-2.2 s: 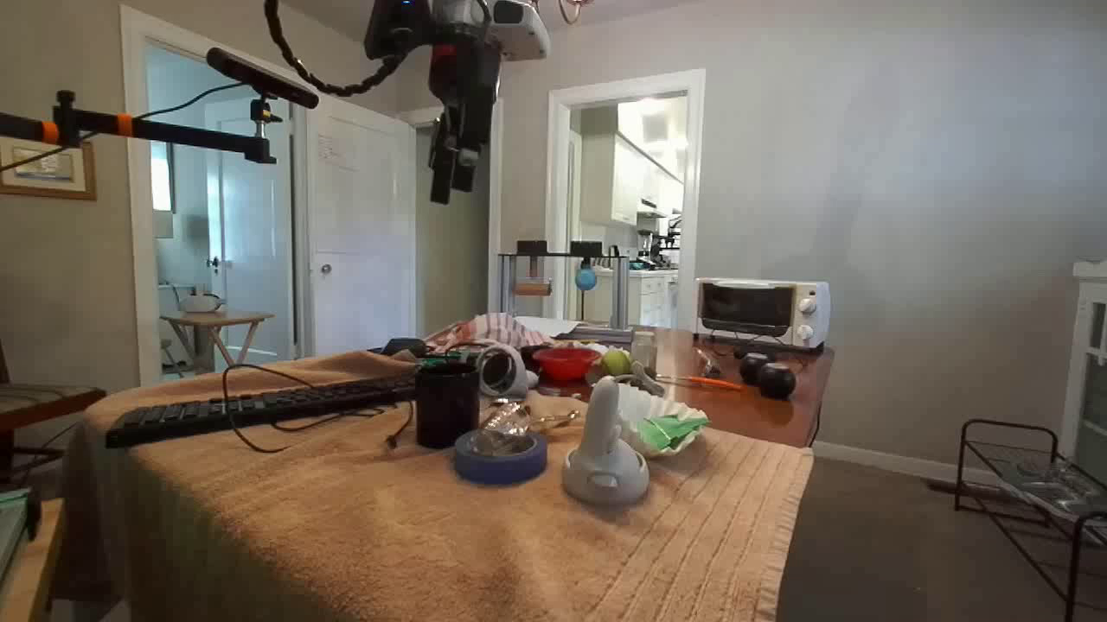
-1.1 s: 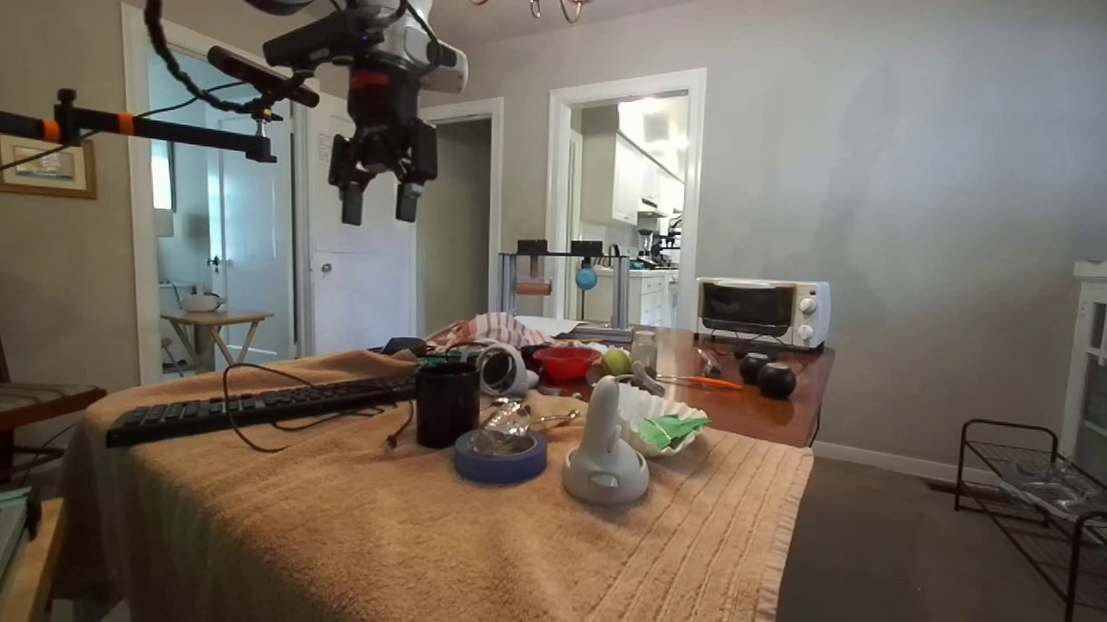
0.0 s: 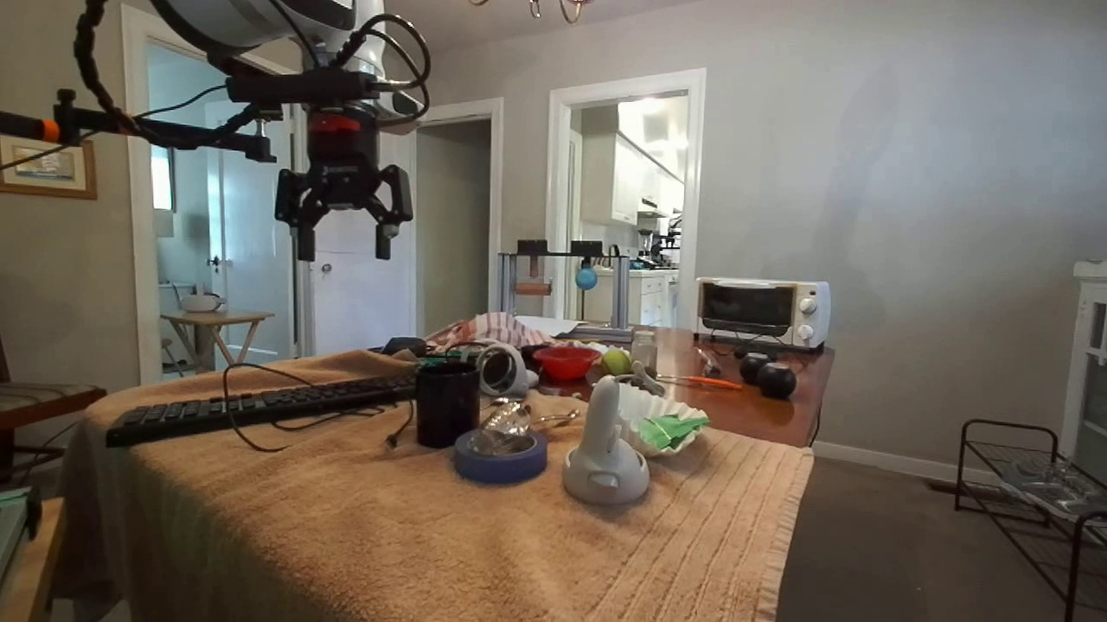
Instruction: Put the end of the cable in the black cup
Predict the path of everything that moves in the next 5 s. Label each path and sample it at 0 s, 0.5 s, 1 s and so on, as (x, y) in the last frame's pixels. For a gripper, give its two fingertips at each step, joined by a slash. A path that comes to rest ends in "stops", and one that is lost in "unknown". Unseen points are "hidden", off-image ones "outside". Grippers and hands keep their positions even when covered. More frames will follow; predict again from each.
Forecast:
gripper: (382, 260)/(311, 262) (368, 281)/(295, 285) (365, 305)/(294, 312) (415, 320)/(352, 330) (417, 325)/(354, 335) (391, 358)/(328, 366) (411, 368)/(354, 377) (429, 377)/(383, 387) (426, 393)/(389, 401) (413, 403)/(402, 406) (411, 395)/(409, 396)

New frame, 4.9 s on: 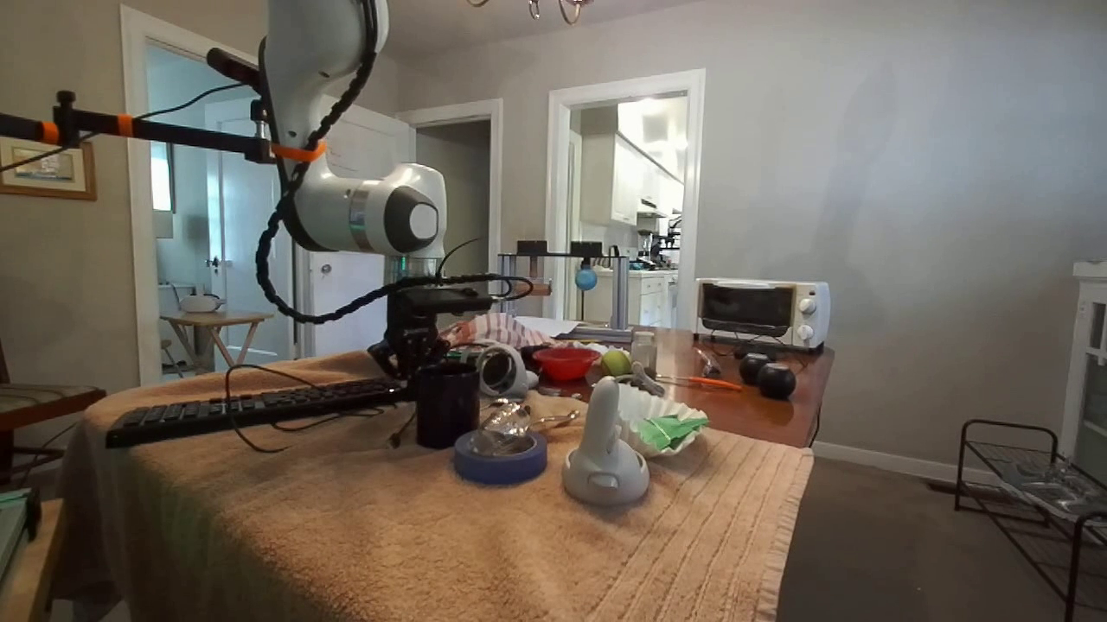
black keyboard cable: (315, 408) (311, 398) (304, 375) (322, 343) (339, 327) (352, 324) (369, 333) (384, 341) (390, 346) (386, 347) (380, 347)
gripper: (411, 399)/(409, 399) (405, 367)/(403, 367) (381, 316)/(378, 316) (415, 253)/(412, 253) (436, 239)/(433, 238) (447, 233)/(445, 233) (479, 252)/(476, 252) (509, 259)/(506, 259) (521, 267)/(519, 267) (516, 269)/(514, 269) (510, 266)/(507, 266)

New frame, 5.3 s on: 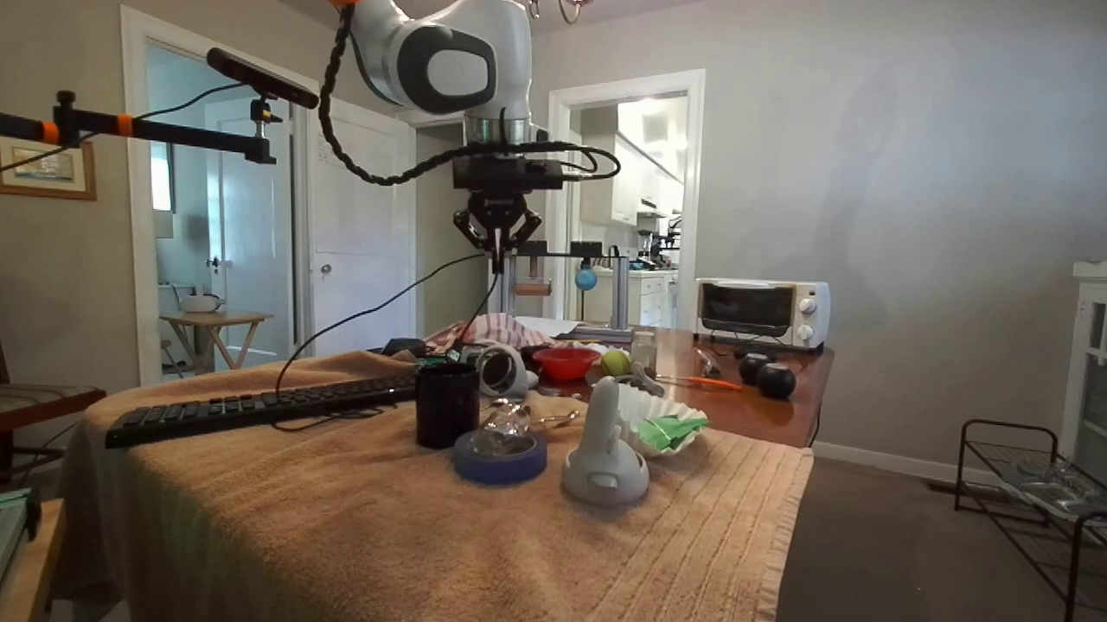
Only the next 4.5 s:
black keyboard cable: (375, 347) (365, 345) (355, 342) (356, 342) (356, 348) (355, 353) (351, 360) (346, 374) (343, 390) (343, 390)
gripper: (499, 271)/(497, 271) (470, 270)/(468, 270) (465, 264)/(462, 264) (465, 265)/(462, 265) (466, 275)/(463, 275) (463, 295)/(460, 295) (461, 310)/(458, 310) (459, 323)/(451, 323) (485, 306)/(444, 303) (545, 257)/(487, 264)

